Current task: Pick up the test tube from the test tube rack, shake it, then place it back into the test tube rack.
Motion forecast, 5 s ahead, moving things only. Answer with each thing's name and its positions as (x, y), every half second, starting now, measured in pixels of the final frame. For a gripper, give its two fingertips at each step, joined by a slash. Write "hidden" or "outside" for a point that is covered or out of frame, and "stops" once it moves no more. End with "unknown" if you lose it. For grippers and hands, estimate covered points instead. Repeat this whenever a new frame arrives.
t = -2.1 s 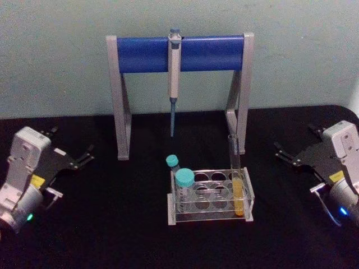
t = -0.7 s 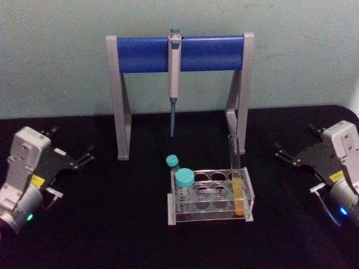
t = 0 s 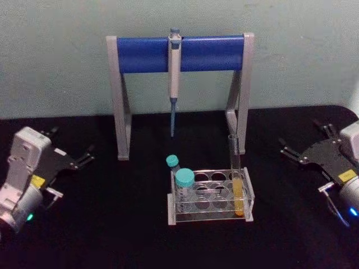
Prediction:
robot's right gripper: (283, 140)/(315, 122) (274, 141)/(304, 118) (247, 150)/(272, 124) (233, 154)/(256, 130) (227, 156)/(248, 133) (223, 157)/(243, 136) (223, 158)/(243, 137) (223, 156)/(243, 136) (225, 154)/(241, 138) (230, 149)/(236, 143) (231, 149)/(236, 144)

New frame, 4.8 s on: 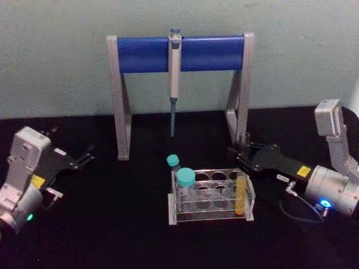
glass test tube with orange liquid: (242, 174) (242, 174) (242, 171) (242, 167) (243, 160) (246, 144) (244, 132) (234, 138) (237, 143) (251, 140) (248, 131)
robot's right gripper: (231, 149)/(236, 144) (231, 149)/(236, 144) (230, 149)/(235, 143) (228, 147)/(232, 140) (231, 143)/(235, 135) (237, 120)/(242, 113) (238, 107)/(243, 101) (219, 111)/(224, 104) (225, 123)/(230, 116) (246, 117)/(251, 111) (240, 107)/(246, 101)

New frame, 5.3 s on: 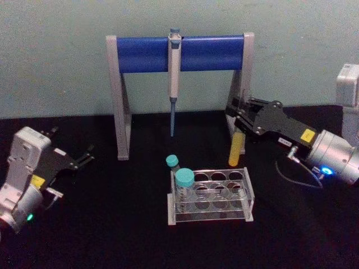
glass test tube with orange liquid: (240, 128) (244, 131) (248, 133) (252, 136) (247, 139) (242, 141) (236, 144) (234, 137) (232, 131) (237, 138) (247, 146)
robot's right gripper: (229, 105)/(234, 99) (212, 118)/(217, 111) (227, 128)/(232, 121) (242, 113)/(247, 107) (231, 103)/(236, 97) (214, 111)/(219, 104) (226, 121)/(230, 114) (238, 106)/(243, 100) (223, 107)/(228, 101) (227, 115)/(232, 108) (236, 123)/(241, 116)

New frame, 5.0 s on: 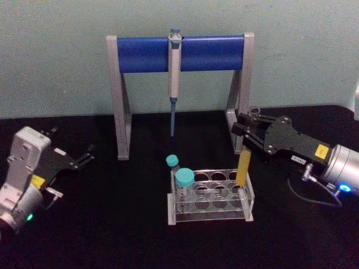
glass test tube with orange liquid: (247, 146) (247, 155) (245, 159) (243, 166) (241, 171) (239, 175) (239, 176) (240, 176) (238, 176) stops
robot's right gripper: (236, 123)/(241, 116) (235, 132)/(240, 125) (234, 135)/(239, 129) (231, 144)/(235, 138) (229, 150)/(233, 144) (227, 153)/(231, 147) (226, 154)/(230, 148) (227, 154)/(232, 148) (228, 154)/(232, 148) (223, 158)/(233, 144) (221, 163)/(237, 140)

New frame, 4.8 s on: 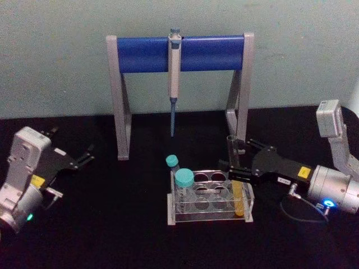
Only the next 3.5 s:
robot's right gripper: (221, 161)/(236, 141) (221, 163)/(237, 140) (238, 129)/(259, 105) (270, 118)/(301, 104) (267, 149)/(298, 137) stops

